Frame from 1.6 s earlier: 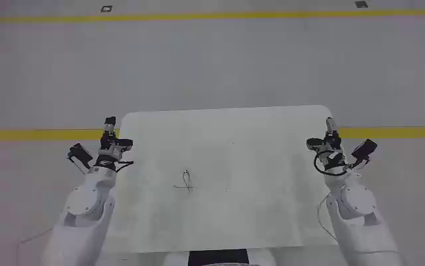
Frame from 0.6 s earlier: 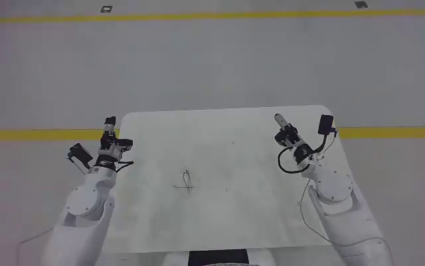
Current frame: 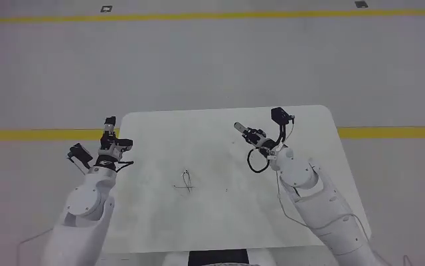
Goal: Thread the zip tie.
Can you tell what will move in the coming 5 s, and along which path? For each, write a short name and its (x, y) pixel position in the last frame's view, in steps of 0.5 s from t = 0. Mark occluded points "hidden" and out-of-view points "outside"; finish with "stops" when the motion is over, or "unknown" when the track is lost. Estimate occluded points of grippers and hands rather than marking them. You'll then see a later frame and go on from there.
robot's right gripper: (247, 131) (234, 129) (204, 135) (196, 146) (188, 169) (183, 182) (181, 188) (176, 180) (180, 180) stops

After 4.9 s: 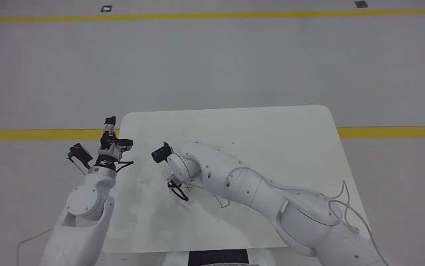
black zip tie: (186, 181) (186, 181) (186, 181) (185, 181) (184, 181) (183, 180) (181, 178) (180, 178) (178, 171) (174, 156) (178, 145)
robot's left gripper: (119, 133) (119, 133) (119, 133) (119, 133) (119, 133) (119, 133) (119, 133) (119, 133) (119, 133) (119, 133) (138, 144)
robot's right gripper: (180, 181) (182, 184) (183, 183) (185, 181) (184, 180) (182, 178) (182, 177) (181, 176) (175, 162) (175, 155) (183, 143)

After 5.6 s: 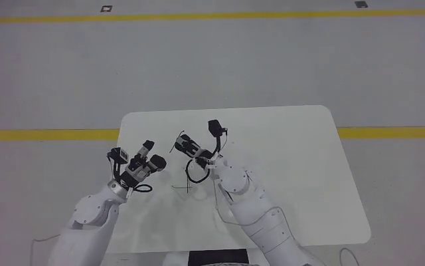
black zip tie: (176, 141) (174, 142) (173, 144) (173, 145) (170, 146) (165, 148) (163, 152) (162, 158) (161, 168) stops
robot's left gripper: (155, 154) (159, 154) (163, 154) (164, 154) (163, 155) (158, 157) (155, 163) (148, 172) stops
robot's right gripper: (181, 141) (179, 143) (178, 144) (177, 145) (174, 146) (178, 144) (182, 154) (183, 159) (185, 159) (182, 159) (179, 161)

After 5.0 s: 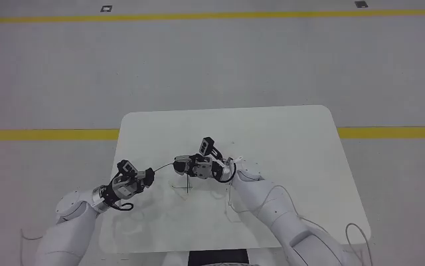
robot's left gripper: (149, 175) (149, 175) (152, 173) (152, 172) (156, 172) (157, 174) (161, 172) stops
robot's right gripper: (179, 161) (179, 163) (180, 161) (178, 161) (175, 163) (173, 165) (173, 167) (175, 168) (175, 168) (174, 169) (176, 166)

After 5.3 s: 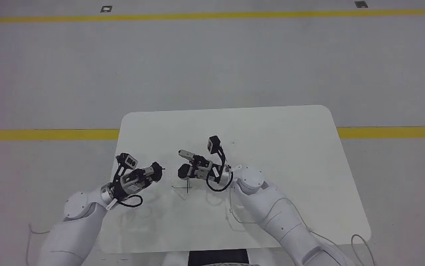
black zip tie: (153, 172) (147, 166) (151, 167) (154, 168) (145, 166) (137, 163) stops
robot's left gripper: (156, 170) (151, 163) (152, 166) (159, 169) (140, 162) stops
robot's right gripper: (183, 162) (183, 162) (183, 162) (183, 162) (183, 162) (181, 164) (178, 171) (184, 175) (186, 180) (180, 184) (182, 180)

